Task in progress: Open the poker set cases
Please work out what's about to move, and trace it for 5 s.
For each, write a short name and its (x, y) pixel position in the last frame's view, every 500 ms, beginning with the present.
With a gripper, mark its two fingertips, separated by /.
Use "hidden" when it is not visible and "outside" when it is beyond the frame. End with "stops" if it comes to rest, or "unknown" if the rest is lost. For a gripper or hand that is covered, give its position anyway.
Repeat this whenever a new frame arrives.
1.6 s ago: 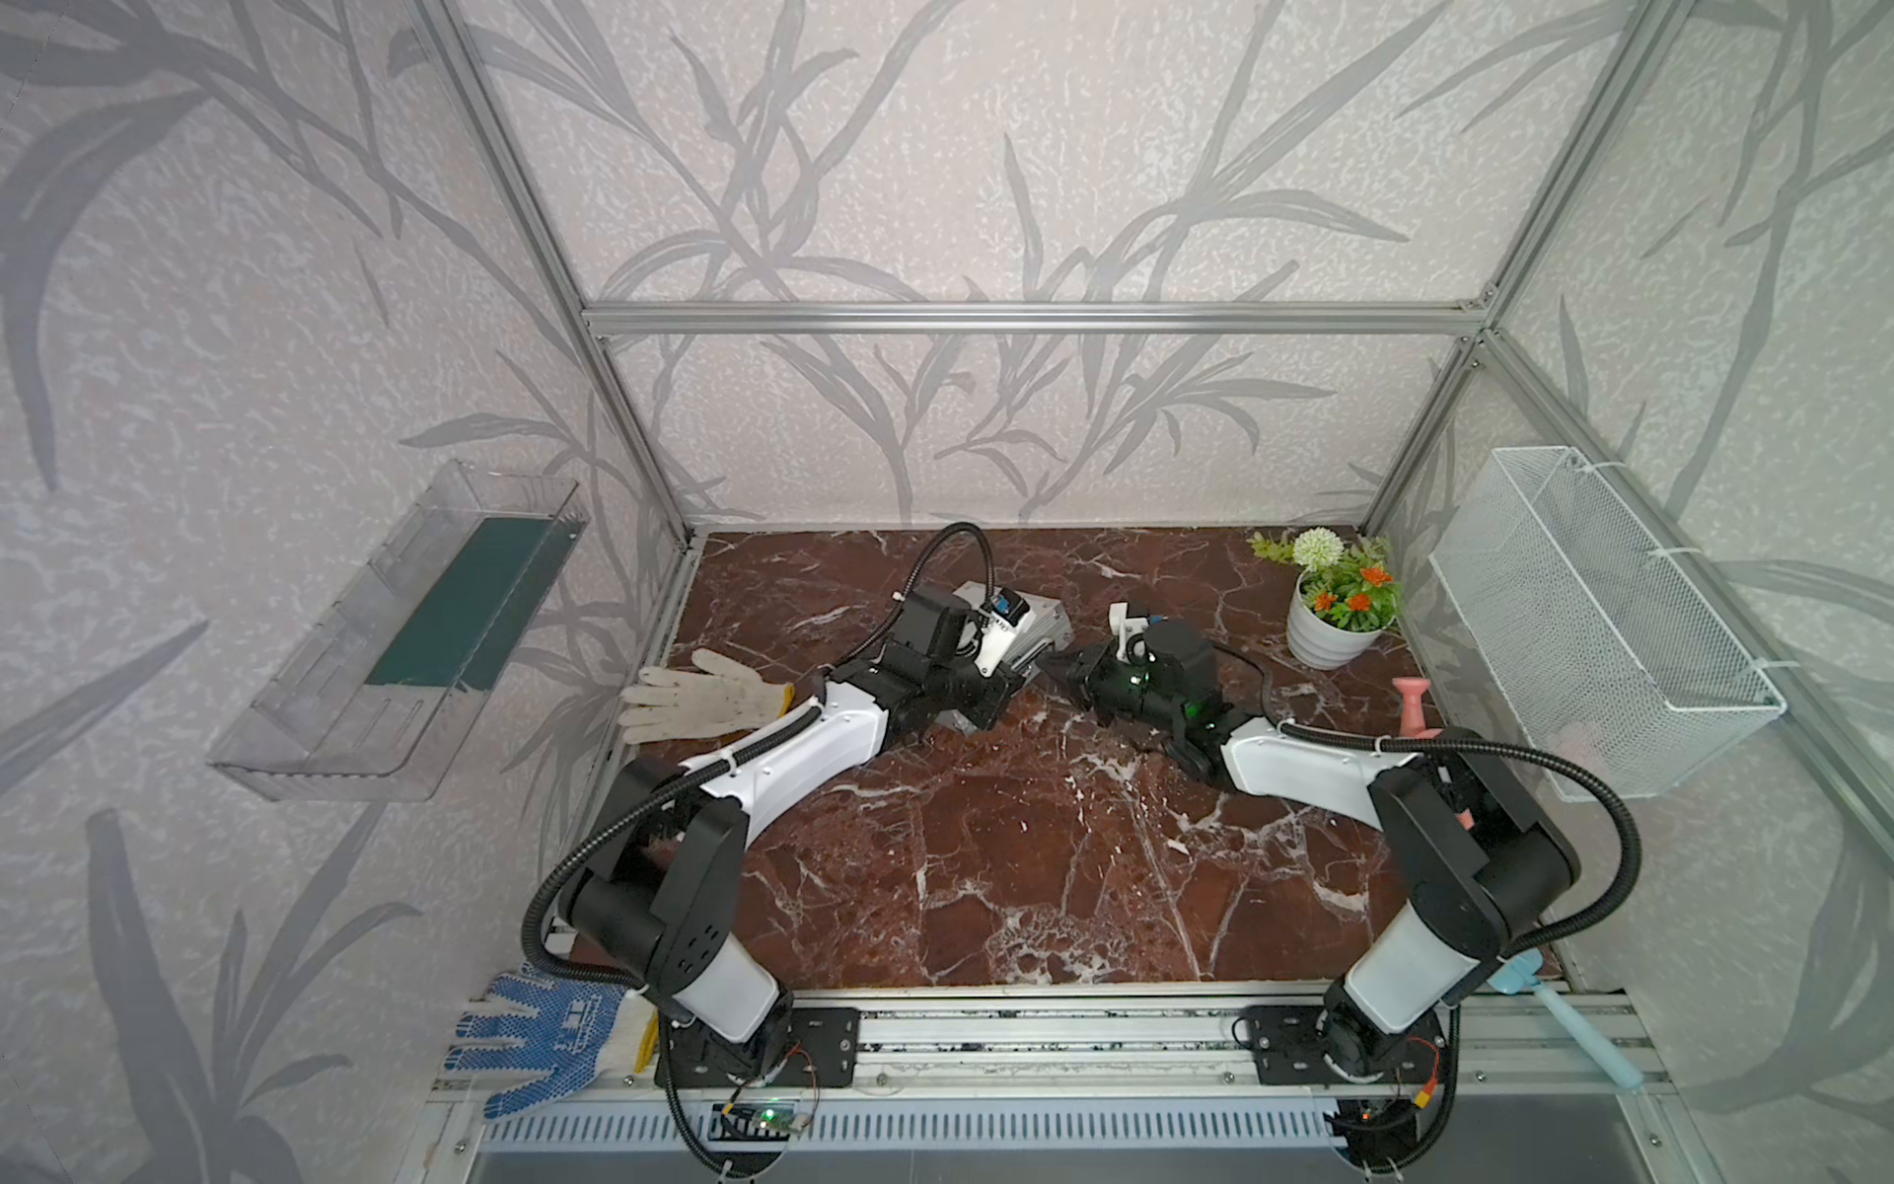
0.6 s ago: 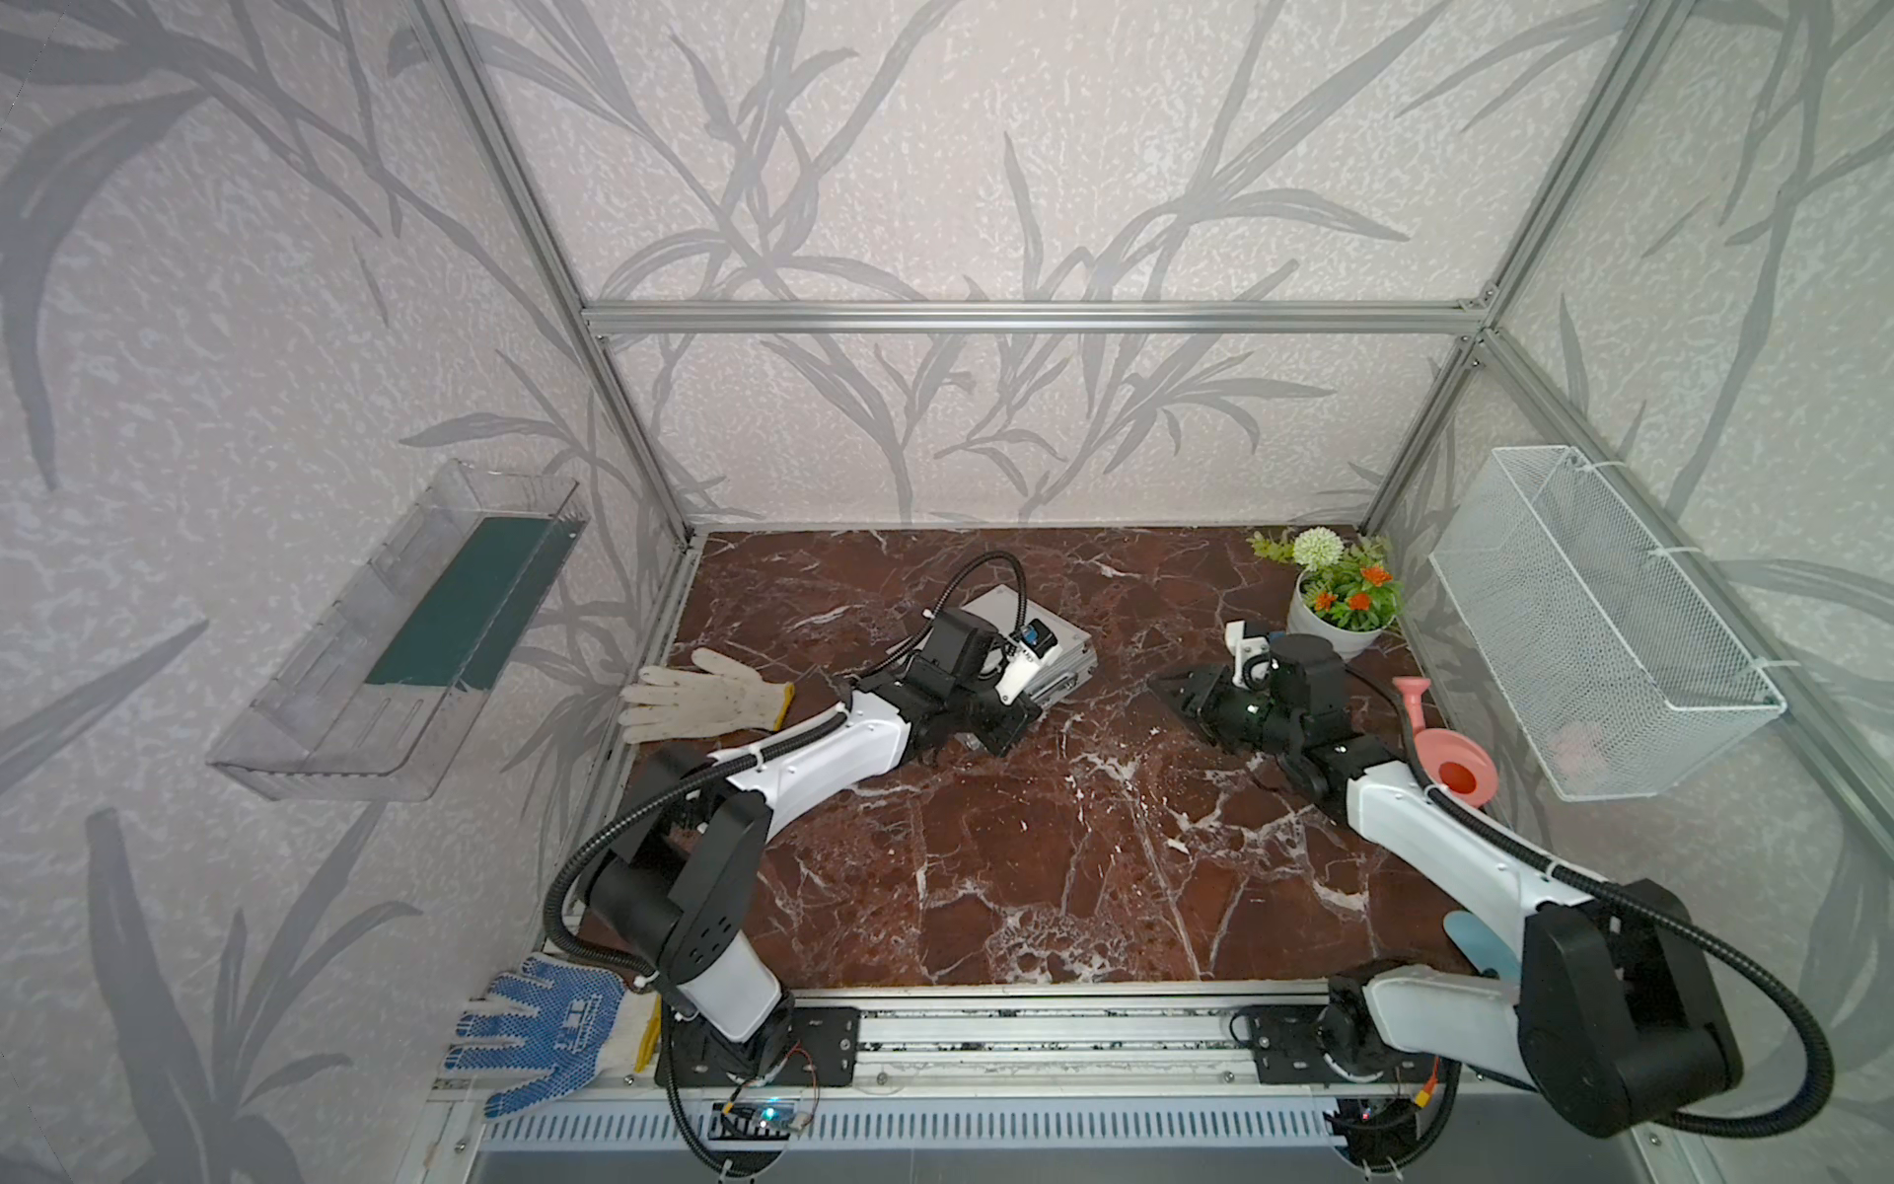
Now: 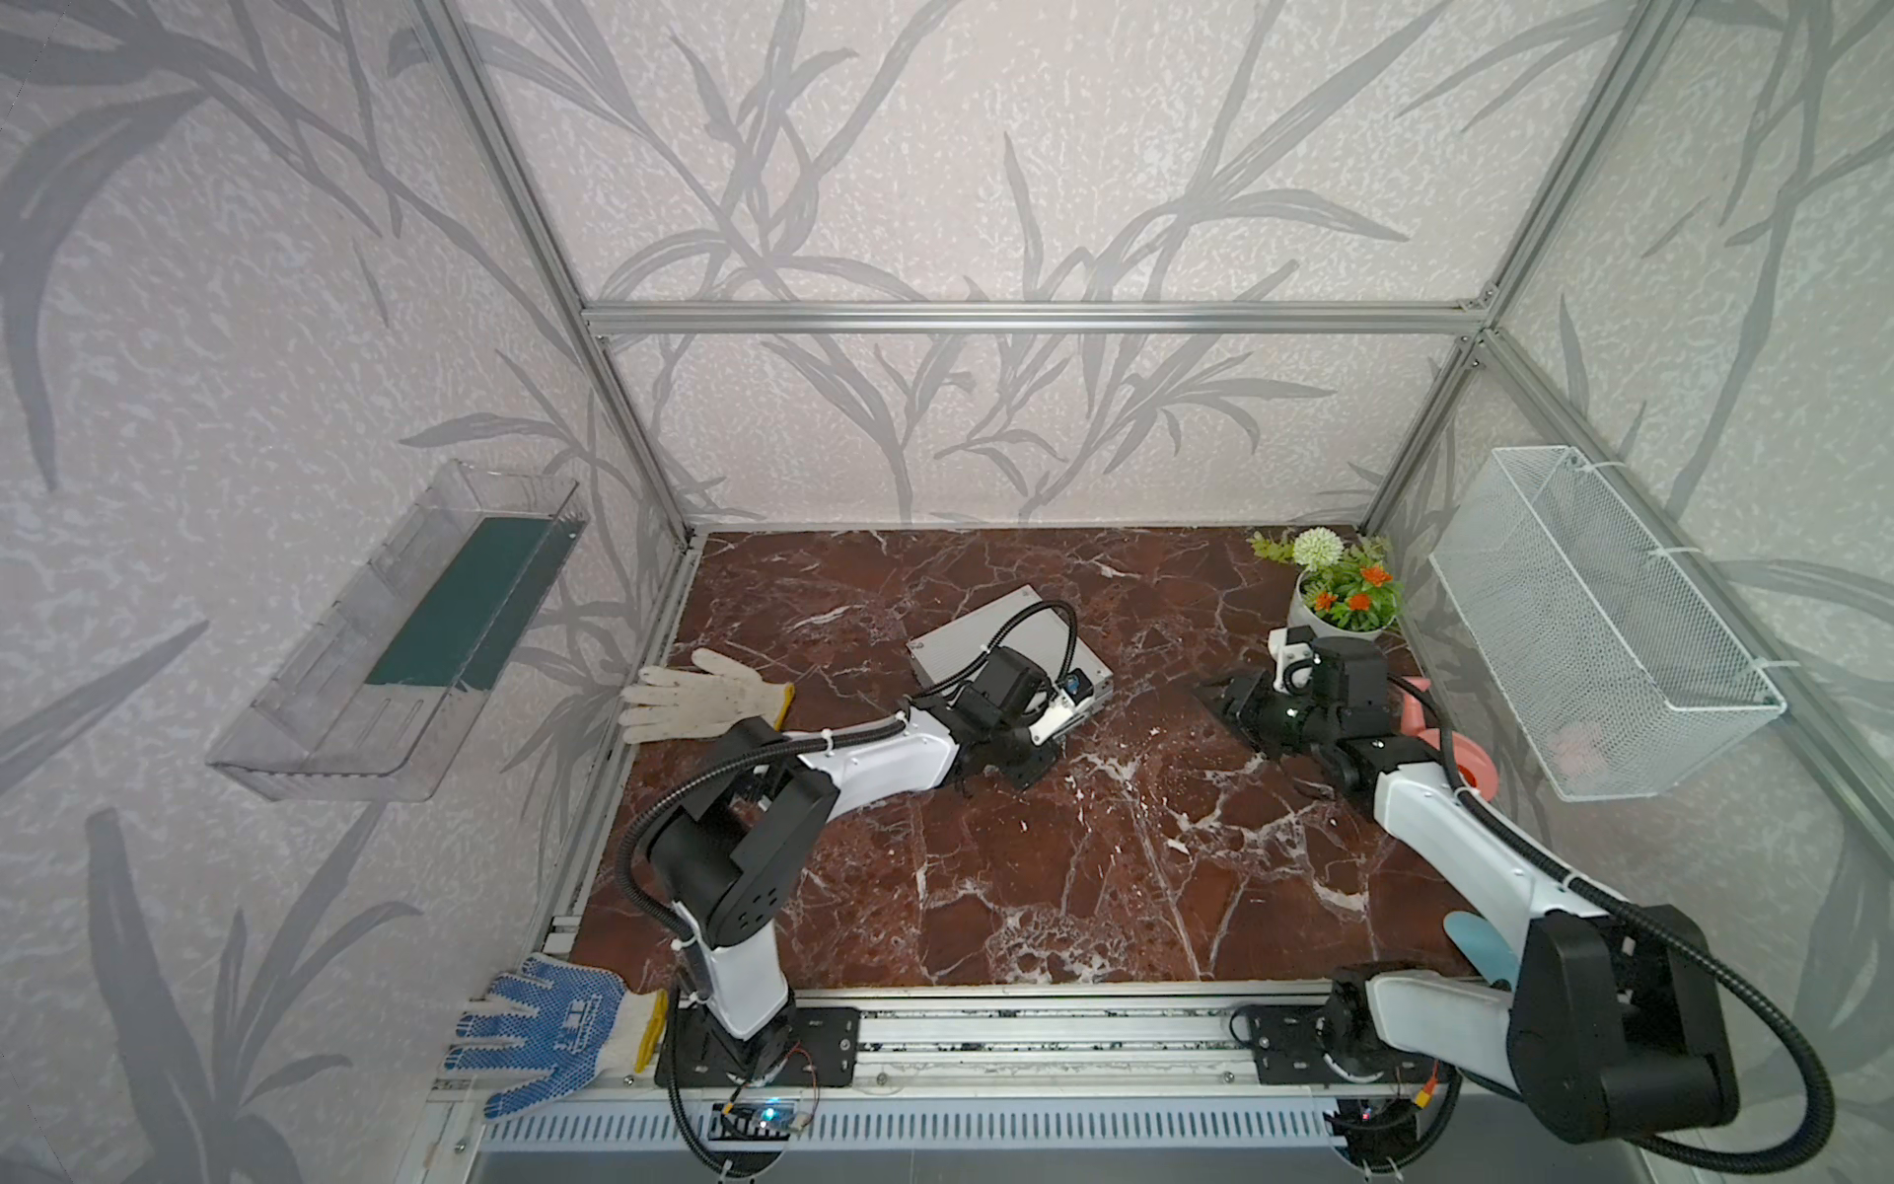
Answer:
left gripper: (1065, 752)/(1042, 778) (1060, 753)/(1034, 781) (1054, 755)/(1027, 784) (920, 722)/(914, 761) (944, 702)/(932, 734) (953, 696)/(938, 728) stops
right gripper: (1202, 690)/(1216, 716) (1194, 697)/(1210, 722) (1187, 704)/(1204, 728) (1110, 672)/(1107, 693) (1051, 740)/(1060, 755) (1039, 749)/(1051, 764) stops

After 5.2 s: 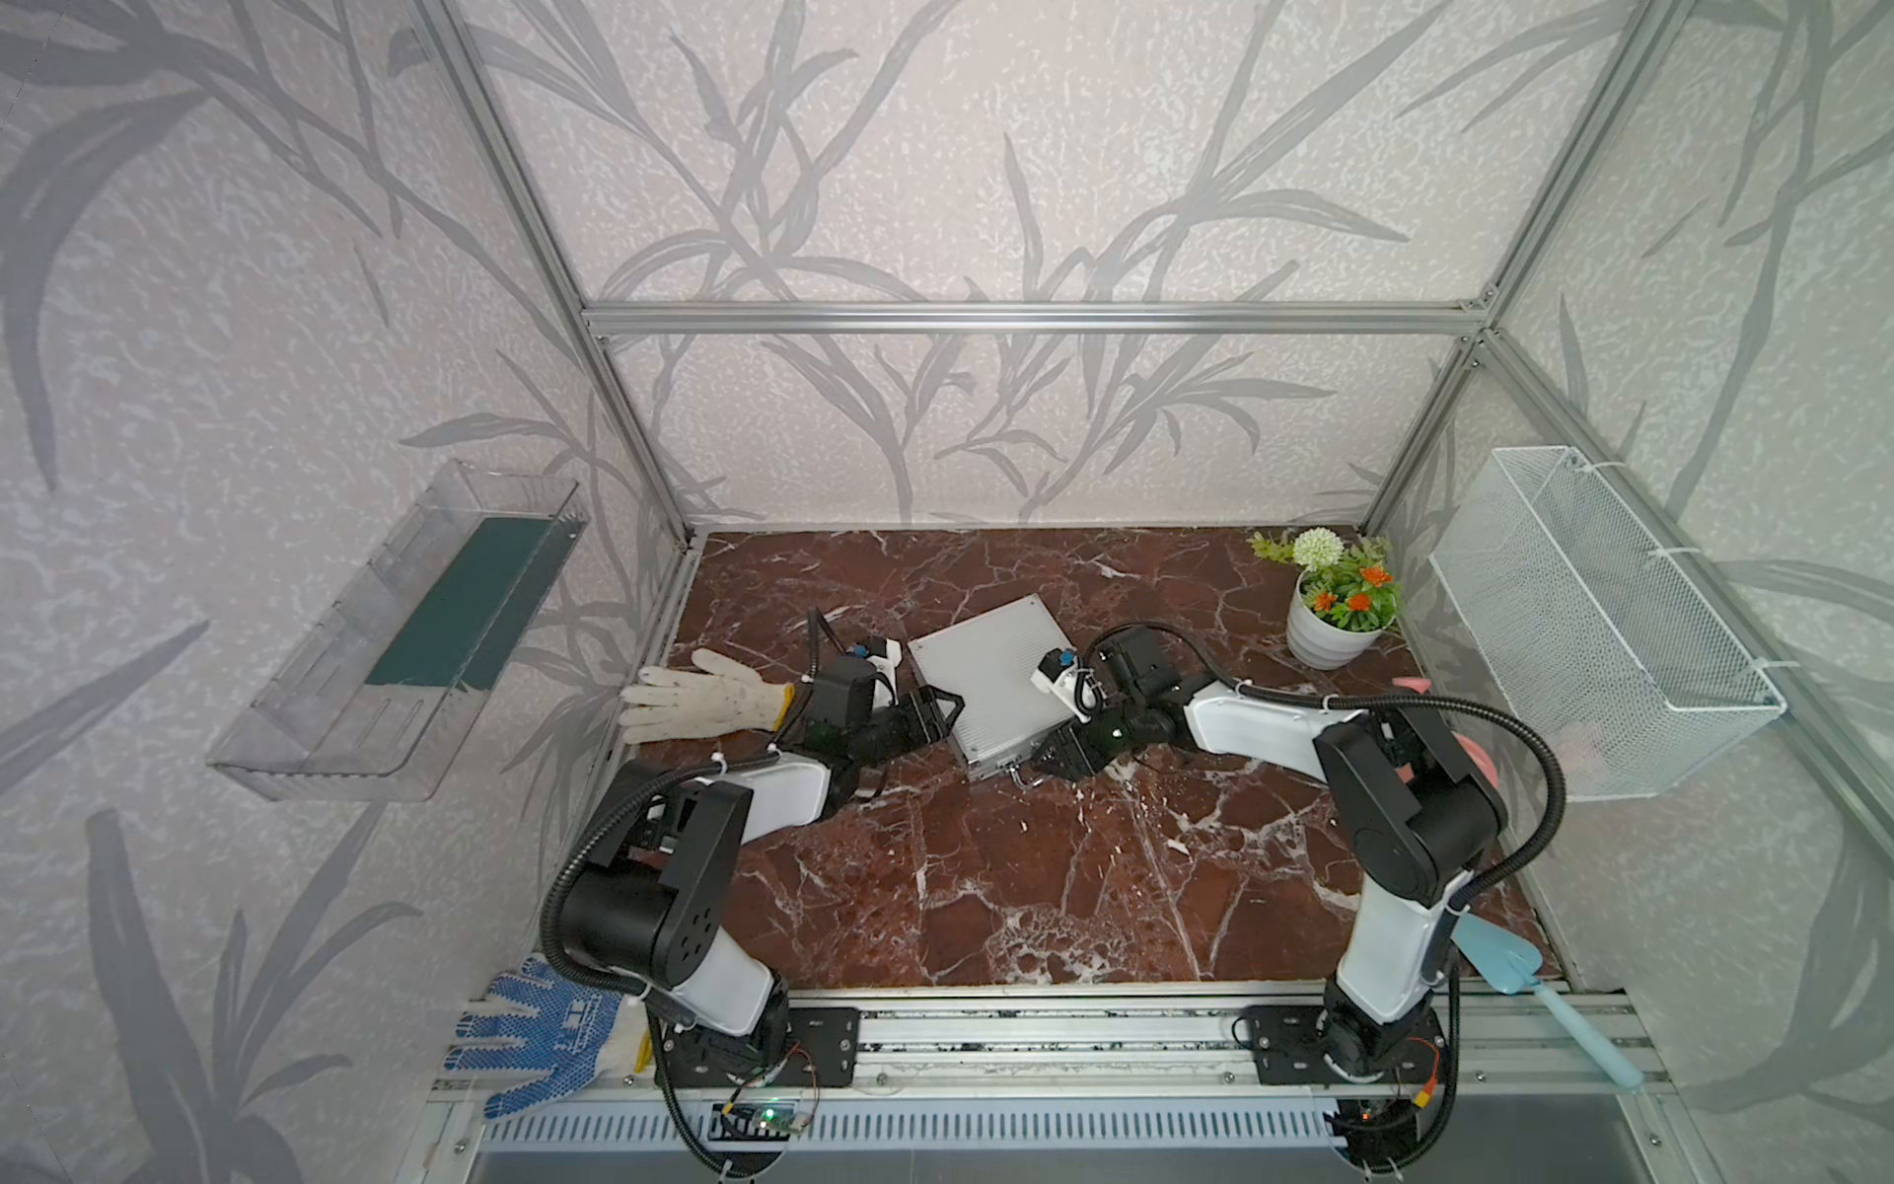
left gripper: (965, 702)/(950, 731) (965, 702)/(950, 731) (962, 701)/(947, 730) (948, 700)/(935, 727) (943, 694)/(931, 720) (967, 659)/(955, 686) (980, 642)/(966, 668) (984, 659)/(969, 686) (986, 686)/(971, 713) (988, 713)/(974, 740) (988, 732)/(974, 760)
right gripper: (1033, 755)/(1045, 770) (1030, 755)/(1042, 770) (1027, 744)/(1039, 759) (1059, 688)/(1071, 707) (1065, 658)/(1079, 677) (1062, 687)/(1075, 707) (1076, 693)/(1090, 716) (1079, 701)/(1093, 723) (1076, 711)/(1091, 733) stops

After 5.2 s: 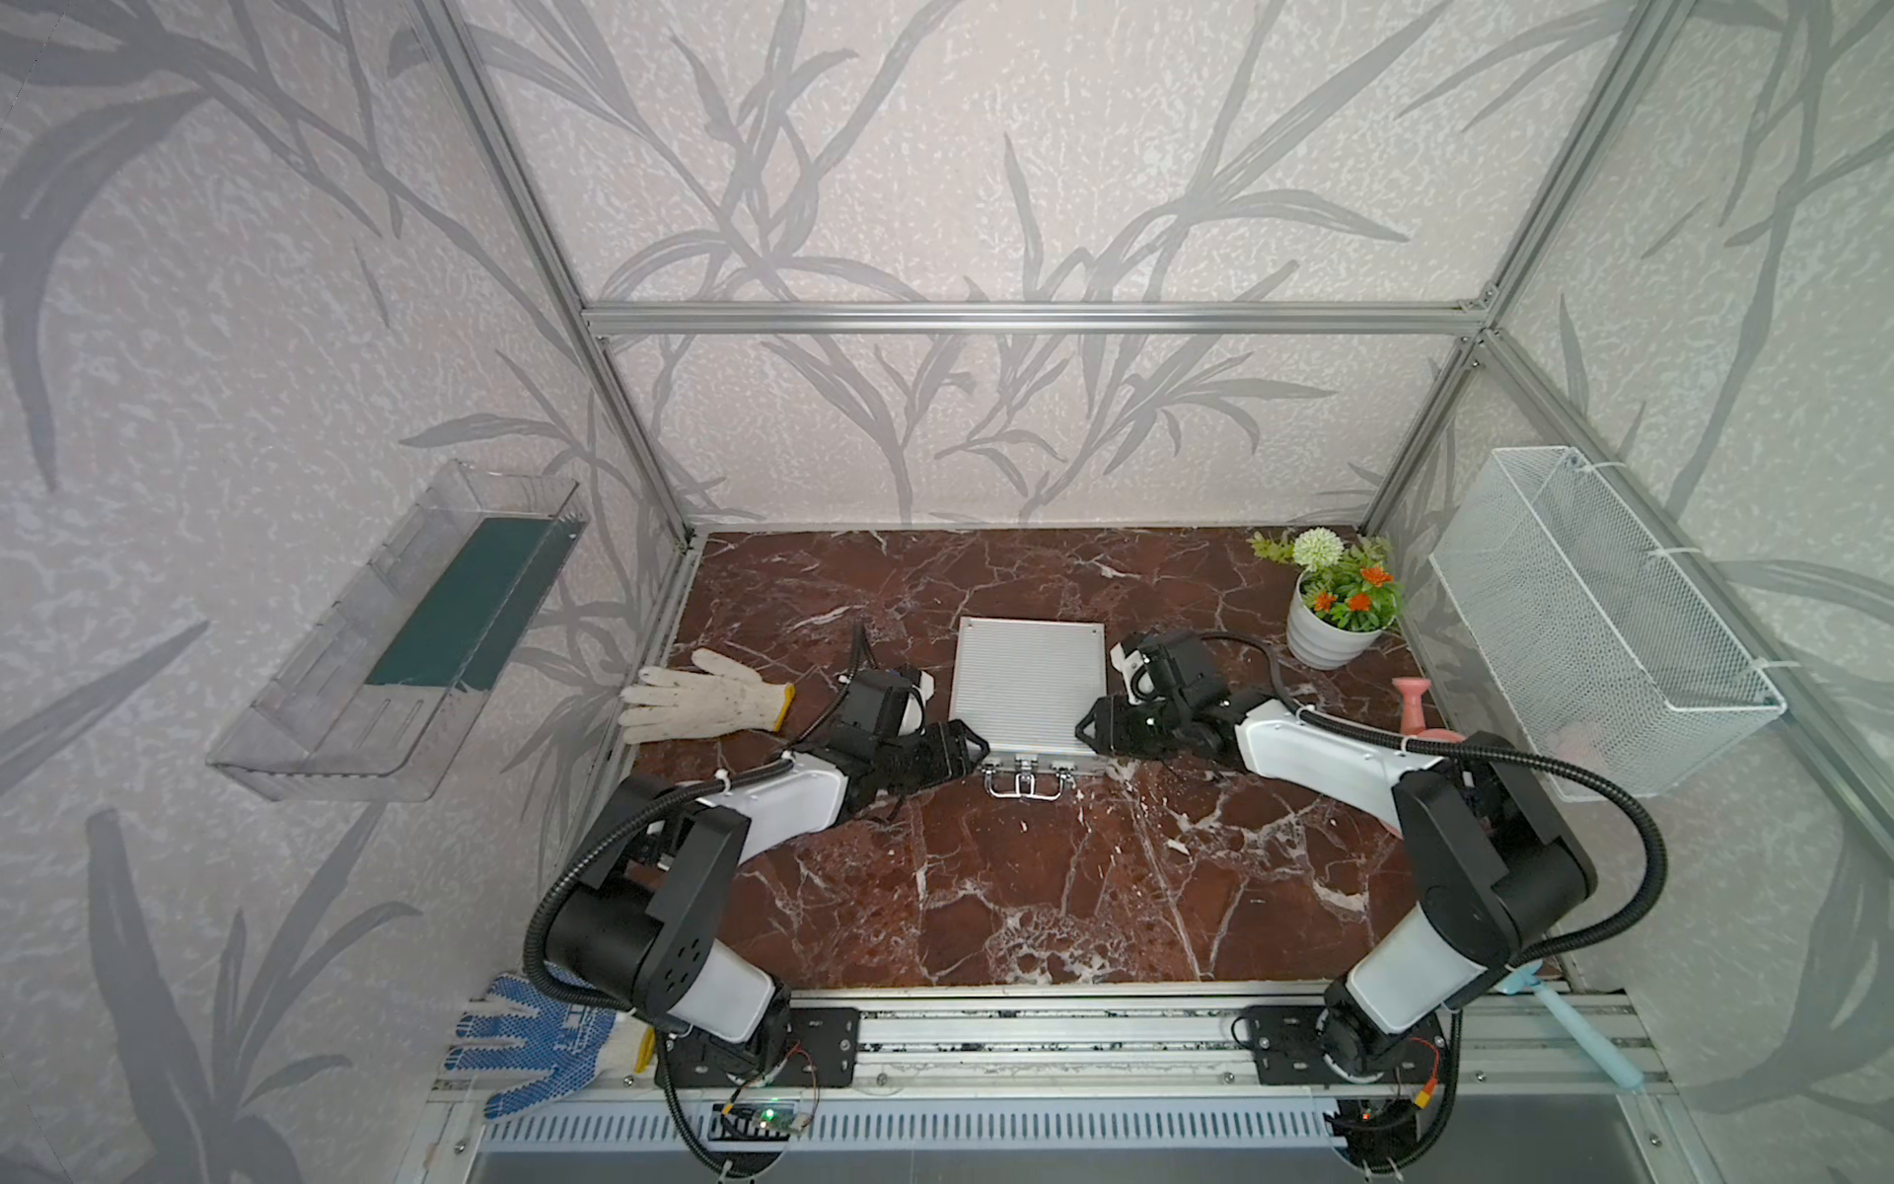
silver aluminium poker set case: (1030, 696) (1030, 696) (1027, 695) (1032, 692) (1043, 687) (1042, 679) (1042, 660) (1042, 643) stops
left gripper: (988, 740)/(974, 767) (988, 737)/(974, 764) (990, 721)/(975, 748) (996, 686)/(981, 713) (1005, 650)/(990, 679) (1016, 635)/(999, 662) (1013, 626)/(998, 655) (996, 650)/(979, 683) (977, 658)/(962, 693) (966, 656)/(951, 692) (959, 653)/(945, 688)
right gripper: (1074, 728)/(1089, 749) (1074, 731)/(1089, 752) (1077, 719)/(1093, 740) (1081, 683)/(1098, 704) (1099, 681)/(1114, 704) (1055, 629)/(1069, 651) (1042, 591)/(1057, 611) (1043, 550)/(1058, 570) (1035, 531)/(1049, 551) (1031, 520)/(1046, 542) (1045, 513)/(1061, 536)

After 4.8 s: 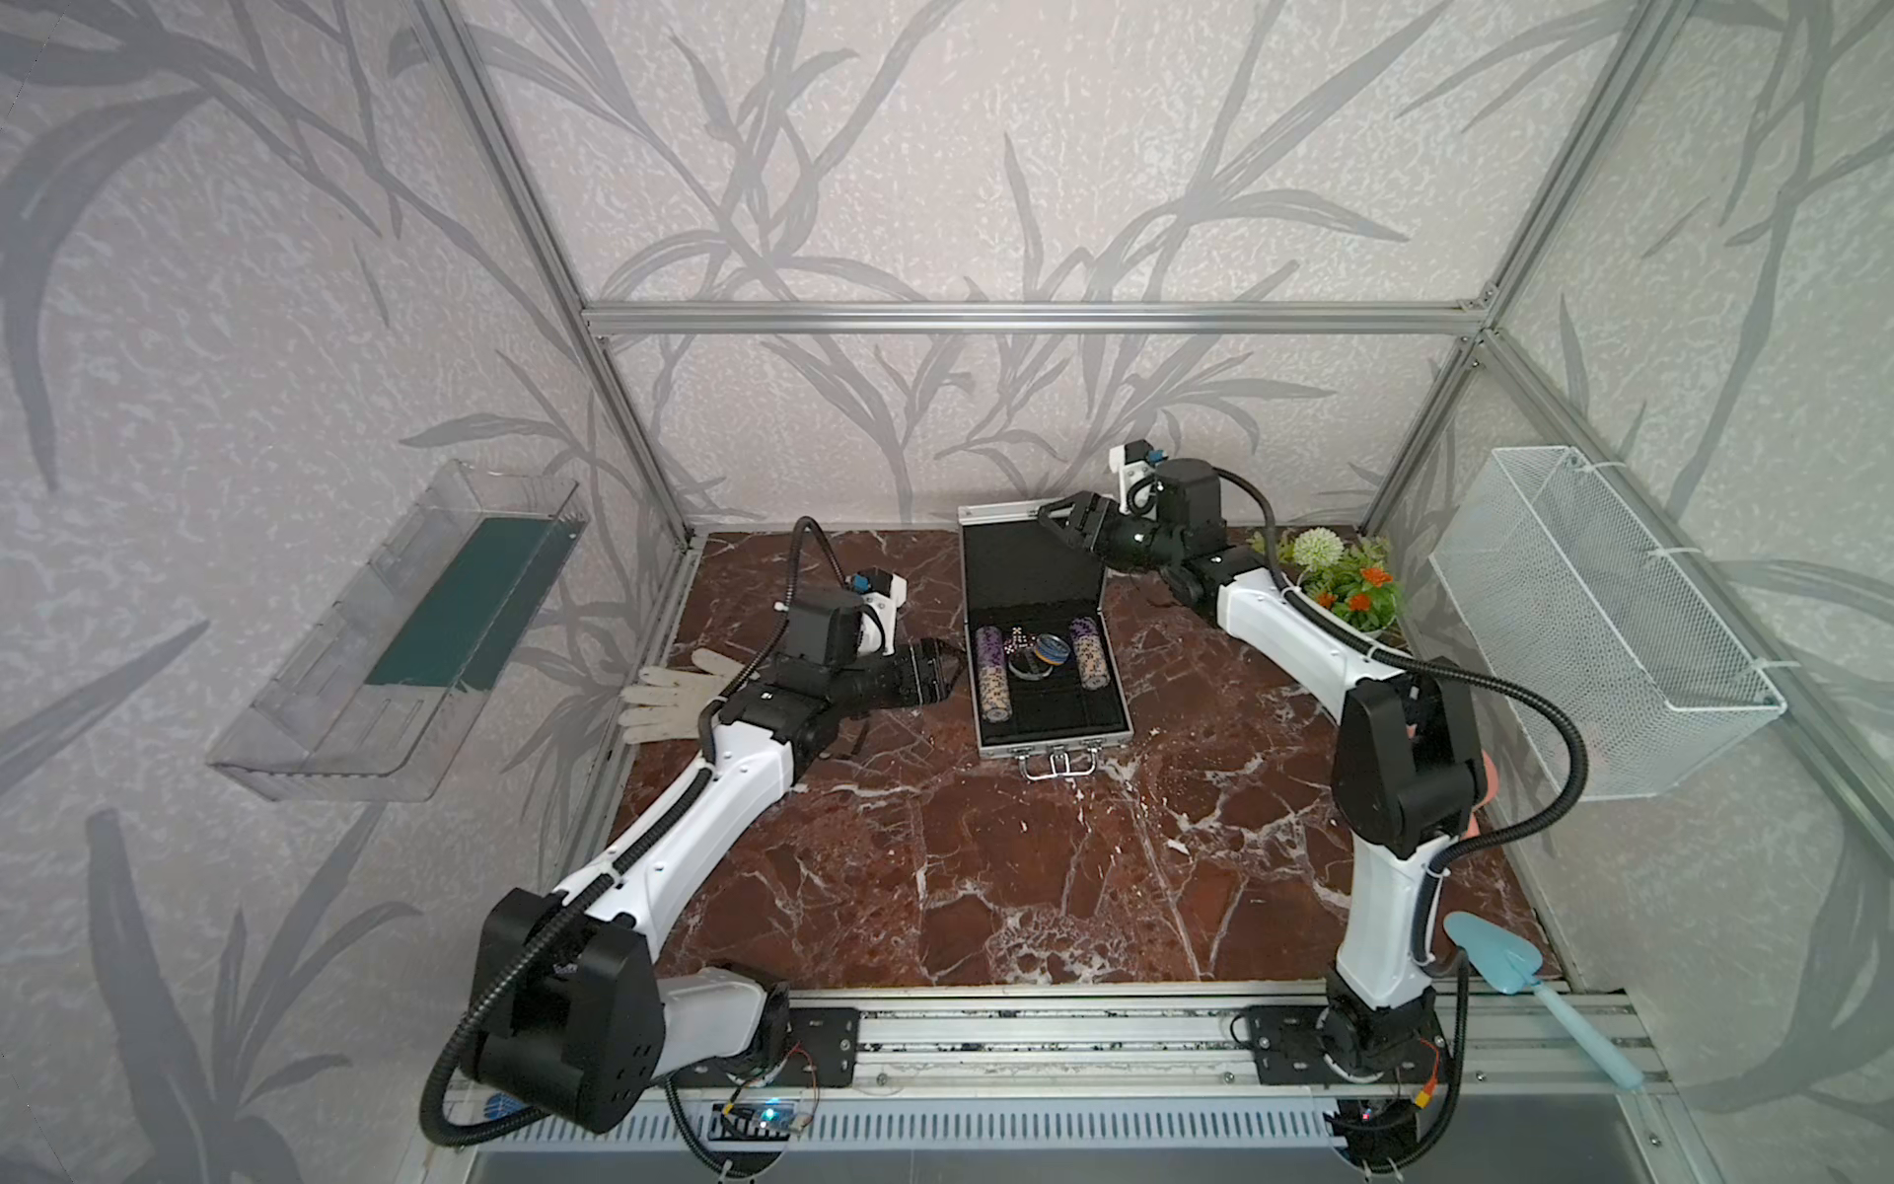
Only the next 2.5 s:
left gripper: (962, 654)/(947, 690) (956, 651)/(941, 687) (867, 660)/(867, 694) (808, 681)/(819, 713) (811, 701)/(822, 733) (829, 696)/(834, 731)
right gripper: (1036, 509)/(1051, 533) (1060, 518)/(1077, 542) (1156, 592)/(1166, 621) (1225, 672)/(1228, 703) (1233, 719)/(1232, 750) (1219, 710)/(1219, 743)

